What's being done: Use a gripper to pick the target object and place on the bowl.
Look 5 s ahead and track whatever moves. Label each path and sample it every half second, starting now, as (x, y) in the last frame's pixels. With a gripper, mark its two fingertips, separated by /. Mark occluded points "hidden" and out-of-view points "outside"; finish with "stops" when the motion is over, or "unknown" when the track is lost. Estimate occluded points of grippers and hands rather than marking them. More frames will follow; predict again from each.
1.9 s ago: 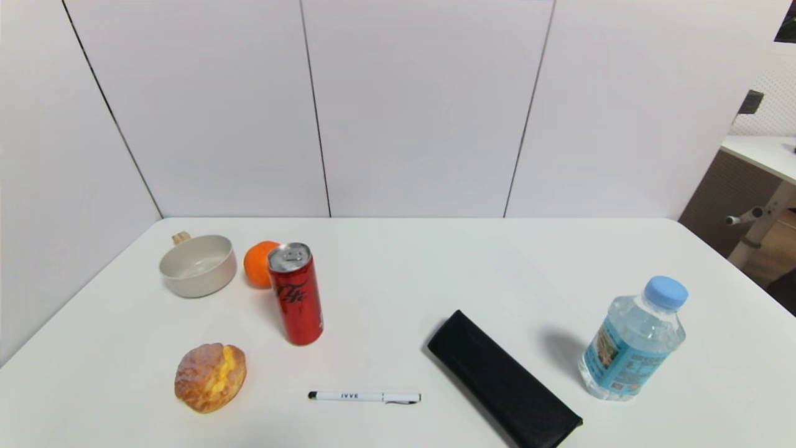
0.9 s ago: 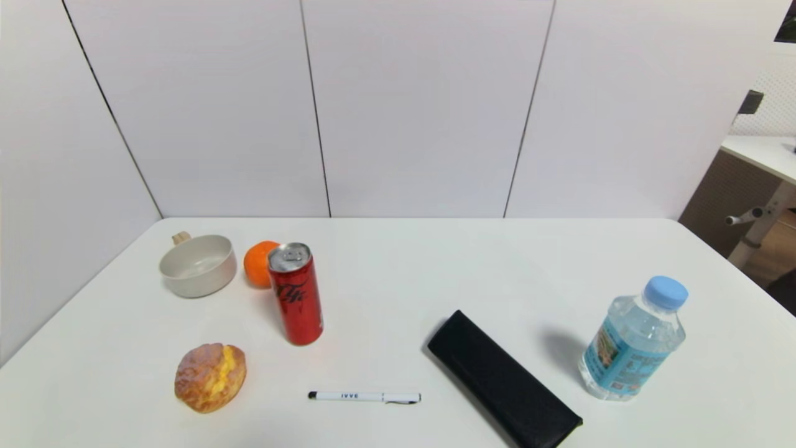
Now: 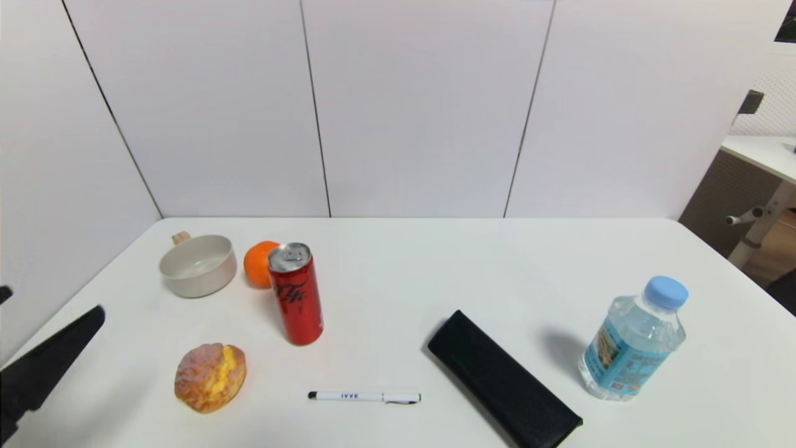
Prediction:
red soda can: (296, 294) (296, 294) (296, 294) (296, 294) (296, 294) (296, 294) (295, 293) (291, 289) (287, 272) (267, 231) (179, 177)
robot's left gripper: outside/(79, 306) (161, 188)/(230, 208) (244, 209)/(301, 231) (260, 229)/(313, 248) (269, 243)/(320, 261) (274, 258)/(323, 276) (276, 266)/(324, 284) (282, 269)/(319, 283) (286, 265)/(314, 275) (267, 215)/(298, 224) (165, 164)/(204, 166)

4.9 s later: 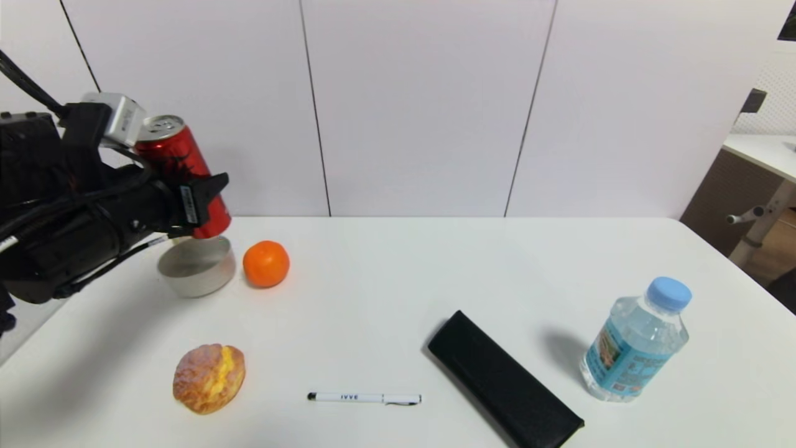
red soda can: (184, 177) (148, 181) (165, 198) (185, 215) (193, 225) (198, 231) stops
robot's left gripper: (180, 167)/(218, 170) (133, 172)/(173, 172) (162, 190)/(197, 190) (175, 210)/(208, 210) (182, 214)/(213, 213) (178, 217)/(223, 216) (148, 163)/(205, 162) (16, 46)/(102, 49) outside/(11, 229) outside/(50, 445) outside

